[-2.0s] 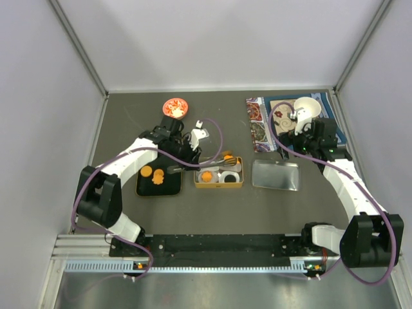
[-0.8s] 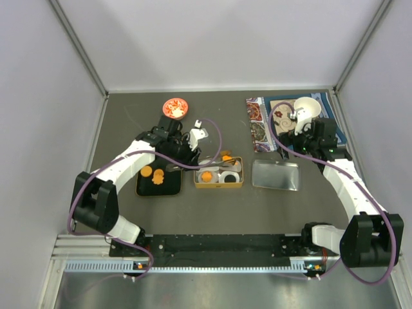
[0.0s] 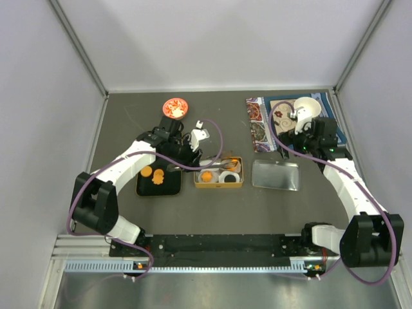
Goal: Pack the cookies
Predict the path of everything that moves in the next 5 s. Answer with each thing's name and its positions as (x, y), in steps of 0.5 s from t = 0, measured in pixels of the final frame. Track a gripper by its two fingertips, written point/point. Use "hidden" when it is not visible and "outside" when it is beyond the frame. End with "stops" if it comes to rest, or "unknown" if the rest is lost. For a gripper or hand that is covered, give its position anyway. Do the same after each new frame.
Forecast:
metal tongs: (203, 164) (196, 159) (175, 164) (152, 168) (134, 175) (126, 183) (124, 184) (128, 184) (131, 186) (134, 186) (134, 184)
flower-shaped orange cookie: (158, 180) (158, 180) (158, 180) (158, 180) (158, 180) (158, 180) (158, 180) (160, 182) (163, 183) (168, 183) (170, 184)
robot's left gripper: (197, 162)/(201, 170) (194, 159)/(198, 167) (169, 146)/(176, 153) (138, 152)/(147, 157) (126, 175)/(135, 181) (115, 183)/(124, 189) (114, 183)/(122, 190) (118, 183)/(125, 191) (121, 187)/(128, 195) (125, 187)/(132, 194) (128, 184)/(134, 191)

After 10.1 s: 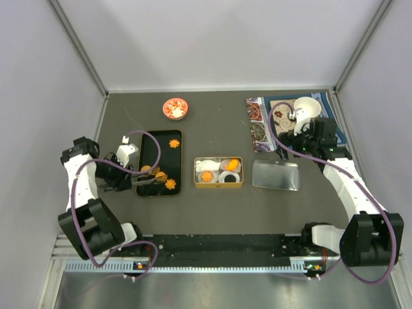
metal tongs: (132, 181) (132, 180) (133, 181) (133, 182) (133, 182) (133, 182) (136, 174) (153, 168) (168, 165) (175, 166) (178, 168)
round orange cookie: (161, 176) (160, 176) (160, 176) (160, 176) (160, 176) (161, 176) (164, 165) (183, 156) (198, 155) (203, 159) (206, 161)
robot's left gripper: (127, 181)/(132, 187) (126, 180)/(132, 187) (127, 181)/(133, 188) (127, 183)/(132, 189) (127, 184)/(131, 189) (128, 184)/(132, 188) (130, 176)/(134, 180) (147, 167)/(150, 172) (162, 164)/(165, 169) (170, 166)/(173, 170) (173, 168)/(176, 172)

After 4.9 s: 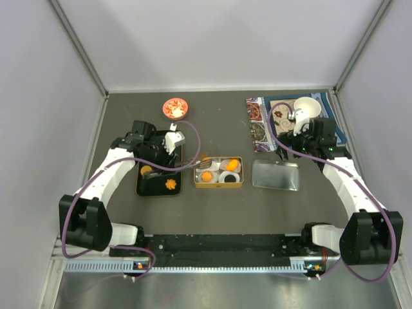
metal tongs: (178, 168) (179, 168) (179, 169) (178, 169) (168, 163) (154, 151) (127, 154) (118, 162) (118, 167) stops
robot's left gripper: (173, 167)/(176, 172) (173, 168)/(176, 173) (172, 168)/(177, 176) (170, 166)/(176, 175) (164, 160)/(172, 169) (148, 151)/(159, 157) (118, 154)/(129, 155) (105, 162)/(116, 163) (109, 174)/(121, 175) (111, 176)/(123, 178) (108, 167)/(123, 170)
robot's right gripper: (277, 151)/(296, 142) (277, 151)/(296, 142) (277, 151)/(296, 142) (277, 151)/(296, 142) (276, 152)/(296, 143) (276, 152)/(296, 143) (276, 152)/(296, 143) (276, 152)/(296, 143) (276, 152)/(295, 143) (277, 150)/(297, 141) (285, 153)/(305, 144)

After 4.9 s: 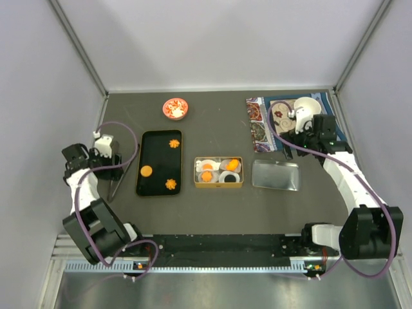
yellow bear-print tin lid with silver underside: (276, 175) (276, 175) (279, 180) (282, 184) (285, 157) (270, 138) (258, 129) (256, 130) (250, 128) (245, 120) (226, 120)
robot's left gripper: (108, 168)/(123, 171) (116, 162)/(131, 167) (120, 166)/(134, 172) (129, 166)/(142, 174) (175, 162)/(182, 176) (211, 148)/(216, 160) (231, 137)/(235, 145) (239, 138)/(240, 140) (234, 134)/(235, 135) (216, 123)/(217, 125) (209, 119)/(210, 121)
robot's right gripper: (284, 151)/(304, 142) (292, 173)/(303, 167) (298, 176)/(304, 173) (301, 172)/(301, 172) (308, 144)/(309, 143) (295, 119)/(295, 119) (284, 113)/(284, 113) (282, 116)/(282, 116) (269, 128)/(285, 120) (279, 118)/(297, 112) (270, 120)/(278, 119)

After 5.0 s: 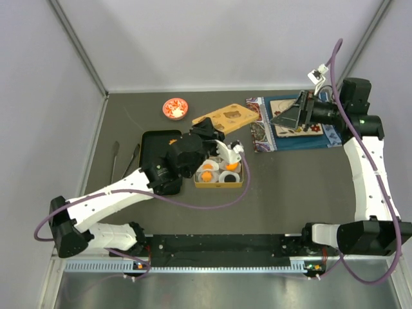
yellow bear-print tin lid with silver underside: (226, 120) (229, 118) (234, 117) (237, 119) (238, 119) (241, 111) (236, 128) (228, 139) (219, 146) (214, 152) (210, 157)
robot's left gripper: (209, 119)/(210, 121) (213, 119)/(213, 121) (218, 120)/(218, 121) (220, 122)/(220, 124) (211, 119)/(212, 129) (180, 118)/(188, 133) (172, 127)/(186, 136) (186, 136)/(199, 140) (192, 146)/(203, 148) (190, 155)/(201, 157) (188, 159)/(200, 161)
robot's right gripper: (270, 120)/(277, 119) (263, 114)/(268, 116) (251, 110)/(255, 113) (249, 110)/(249, 110) (252, 109)/(252, 109) (255, 96)/(256, 96) (247, 128)/(248, 129) (239, 138)/(240, 139) (228, 144)/(230, 144) (224, 146)/(226, 147) (222, 154)/(223, 154)

